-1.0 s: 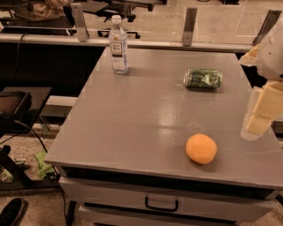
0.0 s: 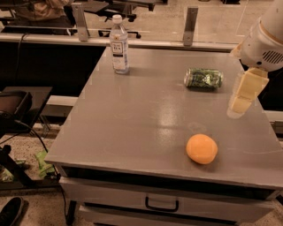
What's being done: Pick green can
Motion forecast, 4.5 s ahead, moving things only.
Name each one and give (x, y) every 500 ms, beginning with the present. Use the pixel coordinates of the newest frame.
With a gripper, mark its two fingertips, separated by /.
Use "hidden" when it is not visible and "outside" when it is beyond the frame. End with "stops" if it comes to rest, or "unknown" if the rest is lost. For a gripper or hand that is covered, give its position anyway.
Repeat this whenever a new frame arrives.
green can: (203, 78) (203, 78) (203, 78) (203, 78) (203, 78) (203, 78) (201, 79) (199, 78) (195, 74) (193, 70)
robot gripper: (233, 115)/(231, 55) (225, 102)/(223, 54) (217, 94)/(215, 55) (211, 93)/(210, 58) (207, 94)/(207, 63) (205, 95)/(204, 67) (202, 93)/(202, 72) (198, 89)/(199, 74) (195, 86)/(197, 71) (194, 82)/(194, 66)

